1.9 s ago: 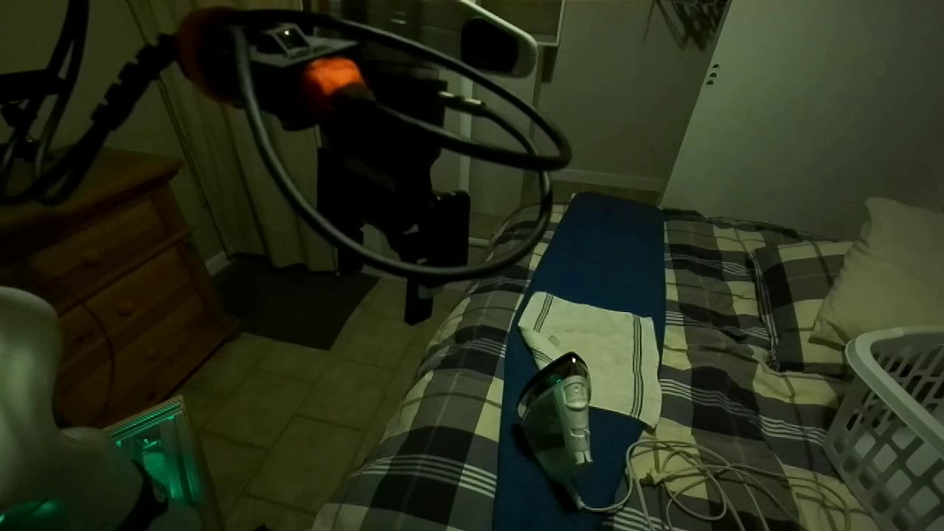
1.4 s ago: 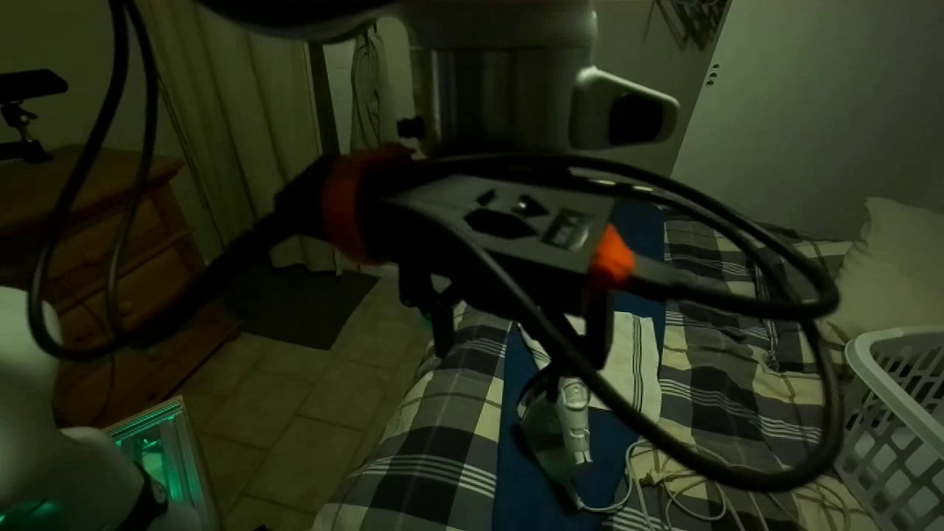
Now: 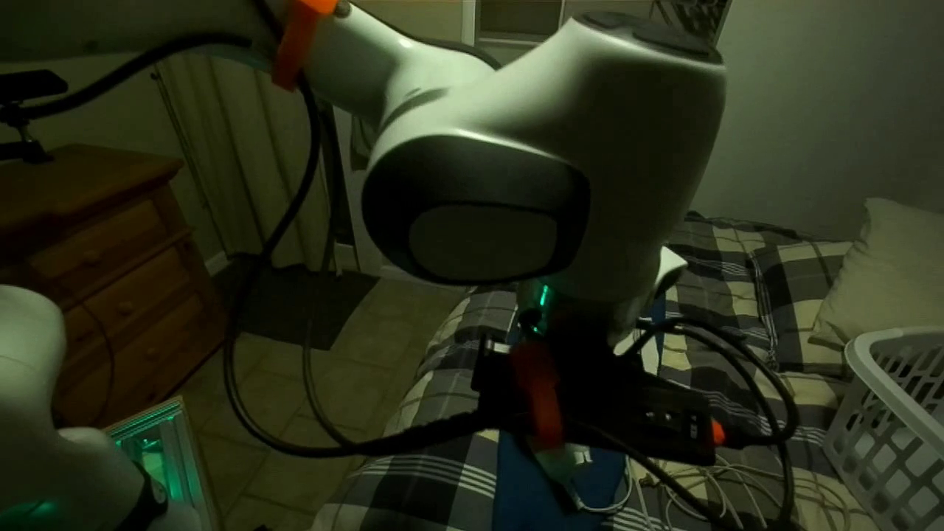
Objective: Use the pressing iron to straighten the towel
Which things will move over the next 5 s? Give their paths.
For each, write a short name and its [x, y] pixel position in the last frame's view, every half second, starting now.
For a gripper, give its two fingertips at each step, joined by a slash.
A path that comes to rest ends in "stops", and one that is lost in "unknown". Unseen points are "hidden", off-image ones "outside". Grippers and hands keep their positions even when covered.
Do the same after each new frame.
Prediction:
white pressing iron: [556, 425] [556, 425] [556, 425] [556, 425] [556, 425] [557, 426] [561, 429] [570, 424] [593, 438] [619, 463] [621, 451]
gripper: [589, 425]/[506, 411] [591, 411]/[521, 410] [599, 437]/[535, 437] [606, 455]/[546, 457] [613, 442]/[556, 446] [598, 448]/[560, 450] [589, 451]/[567, 453] [594, 442]/[572, 443] [611, 425]/[589, 425] [627, 444]/[604, 443] [634, 428]/[612, 426]

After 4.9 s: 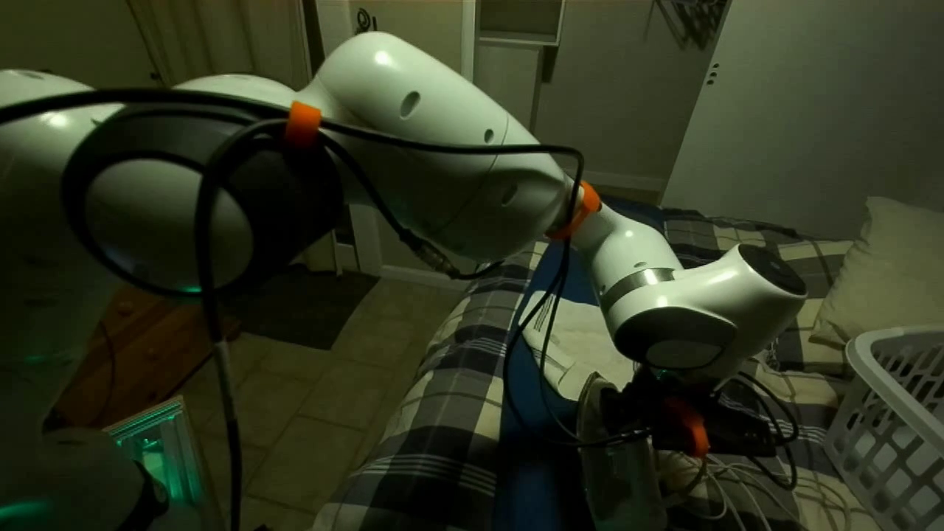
white pressing iron: [624, 459] [613, 430] [602, 425] [599, 425] [599, 425] [598, 425] [588, 422] [577, 419] [565, 417] [549, 415] [539, 414]
gripper: [633, 435]/[611, 434] [625, 408]/[605, 405] [618, 407]/[598, 403] [629, 391]/[594, 384] [643, 393]/[596, 384] [618, 403]/[588, 398] [605, 403]/[588, 400] [589, 398]/[573, 395] [564, 392]/[549, 388] [547, 391]/[532, 386] [541, 391]/[527, 387]

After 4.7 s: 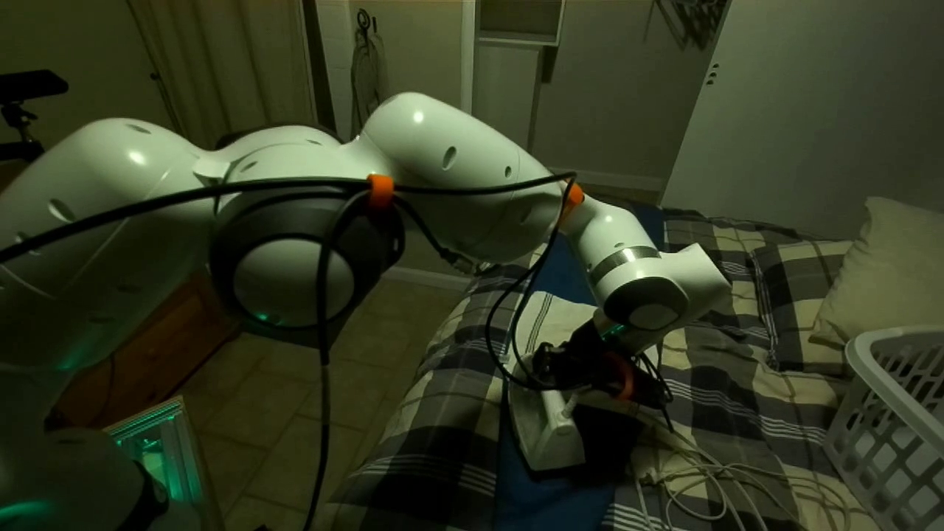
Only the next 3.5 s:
white pressing iron: [544, 414] [537, 415] [534, 423] [542, 431] stops
gripper: [544, 391]/[530, 387] [535, 391]/[522, 386] [535, 396]/[521, 391] [550, 398]/[536, 394] [559, 396]/[533, 388] [560, 395]/[520, 384] [591, 362]/[546, 356] [624, 288]/[571, 289]

